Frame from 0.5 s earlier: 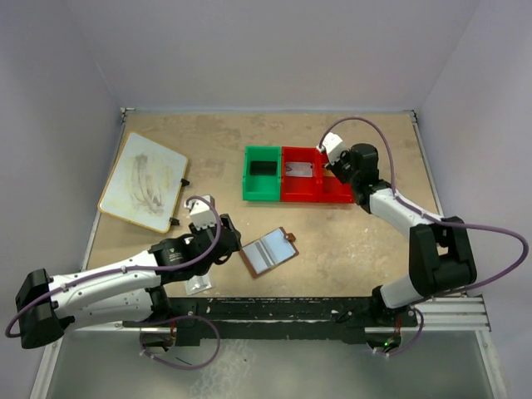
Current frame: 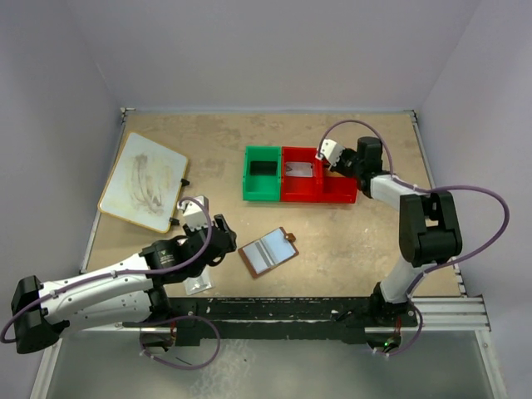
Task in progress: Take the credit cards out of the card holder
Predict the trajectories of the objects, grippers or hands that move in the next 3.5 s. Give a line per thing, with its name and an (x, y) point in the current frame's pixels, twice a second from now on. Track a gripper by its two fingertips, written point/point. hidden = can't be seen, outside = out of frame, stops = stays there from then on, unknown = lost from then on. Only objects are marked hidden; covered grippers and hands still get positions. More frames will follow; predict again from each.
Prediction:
robot's left gripper: (216, 238)/(234, 234) (215, 239)/(233, 235) (215, 239)/(232, 235) (215, 239)/(232, 235) (214, 240)/(232, 236) (213, 239)/(232, 235) (186, 212)/(208, 204) (128, 192)/(151, 175)
robot's right gripper: (338, 159)/(338, 159) (332, 159)/(332, 159) (333, 164)/(333, 163) (331, 172)/(332, 168) (331, 172)/(333, 167) (332, 169)/(337, 159) (349, 128)/(378, 115) (370, 149)/(404, 150)

